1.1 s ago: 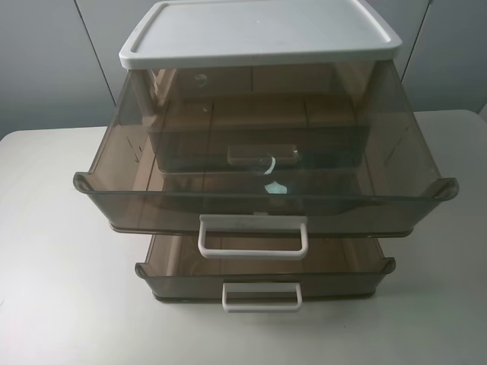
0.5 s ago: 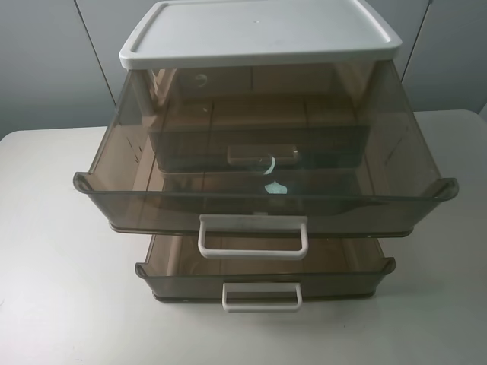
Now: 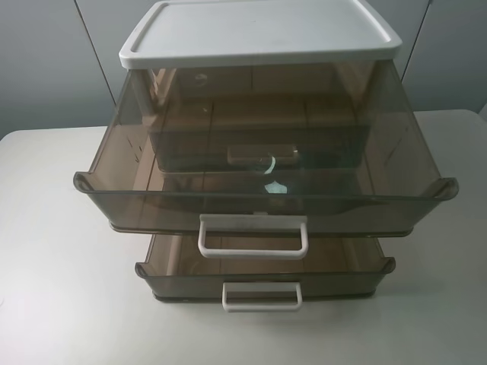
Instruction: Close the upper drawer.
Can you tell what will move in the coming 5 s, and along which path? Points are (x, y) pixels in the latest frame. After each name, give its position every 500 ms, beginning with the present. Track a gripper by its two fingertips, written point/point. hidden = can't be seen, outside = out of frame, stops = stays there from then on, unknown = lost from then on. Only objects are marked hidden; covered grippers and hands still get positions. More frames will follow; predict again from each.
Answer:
translucent brown drawer with white handle: (263, 152) (263, 152) (263, 152) (263, 152) (263, 152) (263, 152) (263, 139) (263, 123) (265, 117) (265, 119) (264, 112)
black robot gripper: outside outside (364, 60)/(377, 82) (232, 153)/(253, 175) (191, 277)/(219, 295) (202, 349)/(230, 360) (223, 302)/(248, 312) (243, 242)/(266, 253) (225, 241)/(251, 255) (209, 293)/(238, 307) (228, 287)/(251, 298)

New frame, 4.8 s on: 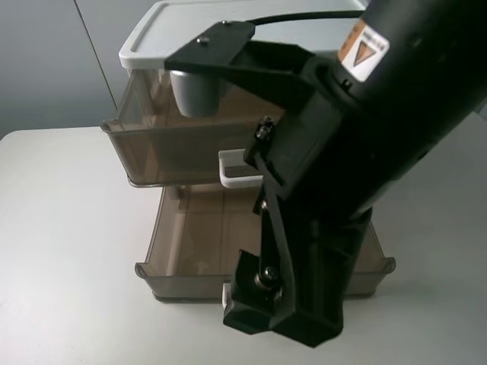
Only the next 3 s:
translucent brown drawer with white handle: (265, 119) (263, 105) (260, 92) (259, 88) stops
black robot gripper: (224, 322)/(250, 334) (233, 249)/(253, 259) (231, 201)/(249, 209) (212, 205)/(232, 220) outside outside outside

